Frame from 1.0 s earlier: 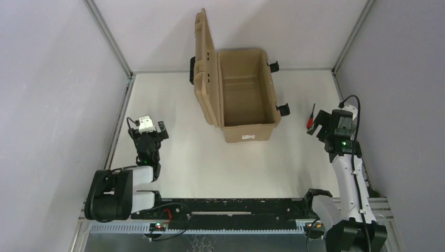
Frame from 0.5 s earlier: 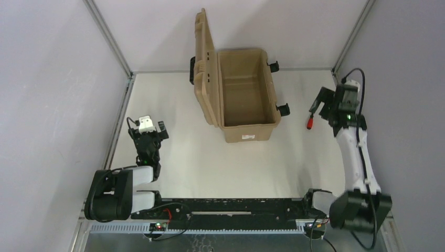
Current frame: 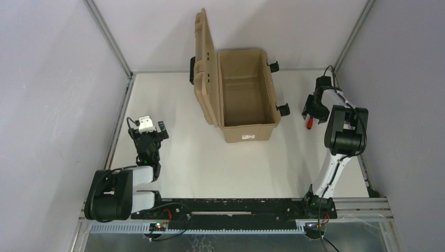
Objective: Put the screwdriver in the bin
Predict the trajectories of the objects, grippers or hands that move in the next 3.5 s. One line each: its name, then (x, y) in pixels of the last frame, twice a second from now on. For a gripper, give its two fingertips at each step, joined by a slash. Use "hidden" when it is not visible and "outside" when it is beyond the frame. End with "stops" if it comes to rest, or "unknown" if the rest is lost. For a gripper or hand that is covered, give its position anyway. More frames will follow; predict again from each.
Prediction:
red-handled screwdriver: (311, 117) (314, 110) (308, 78) (248, 74) (245, 96) (244, 107) stops
right gripper: (304, 118)/(320, 123) (311, 112)/(316, 113) (305, 82)/(310, 83) (246, 80)/(252, 79) (243, 89)/(252, 89) (243, 81)/(261, 80) (271, 74)/(293, 75) (309, 76)/(332, 77)

